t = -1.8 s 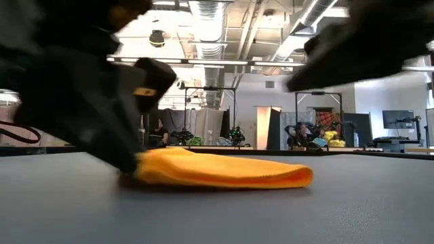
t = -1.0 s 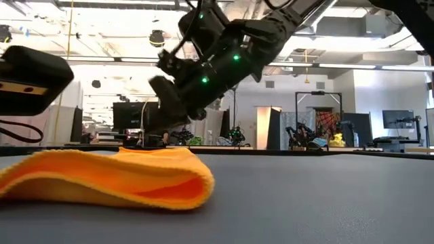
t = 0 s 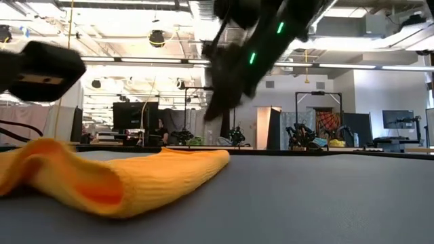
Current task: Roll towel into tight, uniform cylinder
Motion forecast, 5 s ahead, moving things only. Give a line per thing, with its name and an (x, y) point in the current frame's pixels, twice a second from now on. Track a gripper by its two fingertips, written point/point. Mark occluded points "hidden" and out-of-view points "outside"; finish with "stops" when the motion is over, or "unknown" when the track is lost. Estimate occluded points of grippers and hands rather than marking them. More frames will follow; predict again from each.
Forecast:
orange towel: (103, 178) (134, 177) (133, 181) (131, 180) (113, 183) (110, 182) (123, 194) (100, 192) (87, 192) (85, 199) (85, 197)
right gripper: (205, 118)/(209, 120) (219, 79)/(225, 83) (233, 101)/(244, 111) (260, 94)/(282, 110) (292, 184)/(348, 228) (232, 174)/(296, 236) (259, 229)/(273, 243) (171, 186)/(188, 217) (118, 160)/(127, 190) (143, 204)/(127, 209) (160, 224)/(141, 227)

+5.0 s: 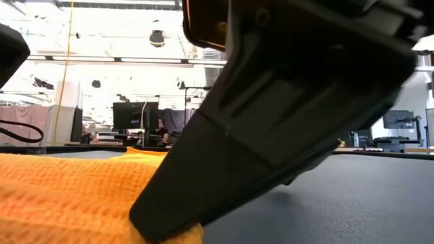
orange towel: (85, 197) (87, 197) (90, 193) (92, 194) (85, 190) (84, 190) (95, 194) (133, 186) (167, 177) (162, 179) (148, 183)
left gripper: outside outside outside outside outside outside outside outside (50, 169)/(65, 161) (41, 172)/(58, 164) (14, 176)/(36, 167)
right gripper: (161, 225)/(142, 228) (166, 224)/(146, 228) (203, 130)/(207, 137) (185, 122)/(190, 126) (190, 136)/(200, 141) (195, 152)/(208, 156) (196, 161)/(206, 161) (209, 153)/(215, 153) (232, 138)/(236, 138) (255, 120)/(260, 123) (288, 89)/(314, 94)

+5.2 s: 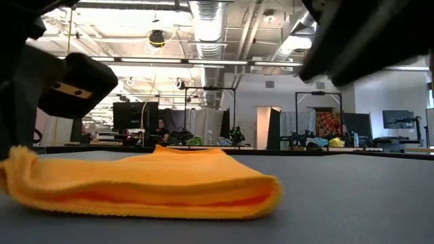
orange towel: (142, 185) (151, 185) (155, 184) (149, 184) (140, 173) (135, 163) (123, 166) (111, 169) (111, 175) (125, 180) (135, 186)
left gripper: (1, 178)/(26, 168) (15, 170)/(37, 161) (23, 168)/(44, 159) (23, 168)/(43, 159) (8, 163)/(30, 155) outside outside (71, 19)/(76, 10) (82, 117)/(97, 107) (14, 160)/(33, 156) outside
right gripper: (300, 77)/(336, 83) (289, 85)/(337, 100) (260, 144)/(307, 179) (263, 182)/(296, 215) (258, 165)/(267, 181) (248, 148)/(260, 161) (236, 157)/(248, 168) (225, 166)/(236, 176) (236, 174)/(248, 183) (238, 175)/(249, 185) (251, 176)/(263, 186)

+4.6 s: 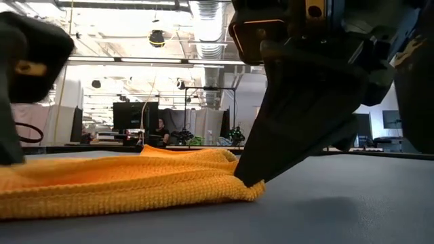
orange towel: (129, 182) (136, 187) (143, 192) (148, 195) (148, 194) (148, 194) (160, 200) (166, 202) (167, 203) (146, 200) (120, 198)
right gripper: (237, 175)/(248, 184) (255, 176)/(267, 186) (272, 178)/(286, 189) (282, 183)/(296, 192) (283, 192)/(295, 199) (283, 201)/(293, 205) (316, 149)/(358, 167) (310, 119)/(333, 138) (265, 126)/(280, 146) (234, 154)/(252, 175) (205, 179)/(218, 197)

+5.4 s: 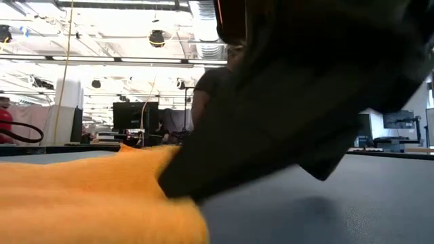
orange towel: (102, 198) (91, 192) (91, 190) (95, 192) (98, 194) (114, 191) (136, 184) (144, 186) (146, 187) (146, 187) (143, 186)
left gripper: outside outside outside outside outside outside (1, 178)/(18, 167) (15, 183)/(34, 169) stops
right gripper: (178, 188)/(167, 188) (187, 198)/(199, 213) (243, 161)/(260, 183) (178, 102)/(207, 114) (146, 115)/(151, 121) (169, 149)/(174, 153) (198, 155)/(203, 157) (202, 104)/(207, 108) (270, 66)/(291, 68) (273, 110)/(318, 127) (231, 162)/(276, 204)

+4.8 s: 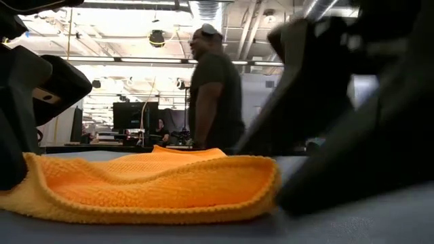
orange towel: (145, 187) (140, 184) (136, 180) (137, 186) (139, 192) (148, 197) (141, 195) (141, 195) (141, 197) (142, 197) (146, 191)
left gripper: (16, 183)/(37, 169) outside outside outside outside outside outside (38, 89)/(50, 79) (49, 155)/(60, 142) (8, 205)/(22, 197) (5, 208)/(18, 200)
right gripper: (232, 159)/(285, 206) (230, 166)/(263, 200) (228, 174)/(241, 194) (234, 186)/(231, 199) (240, 199)/(220, 203) (255, 206)/(232, 209) (254, 207)/(231, 210) (254, 207)/(231, 210) (254, 207)/(231, 210) (255, 207)/(231, 211) (250, 64)/(252, 71)

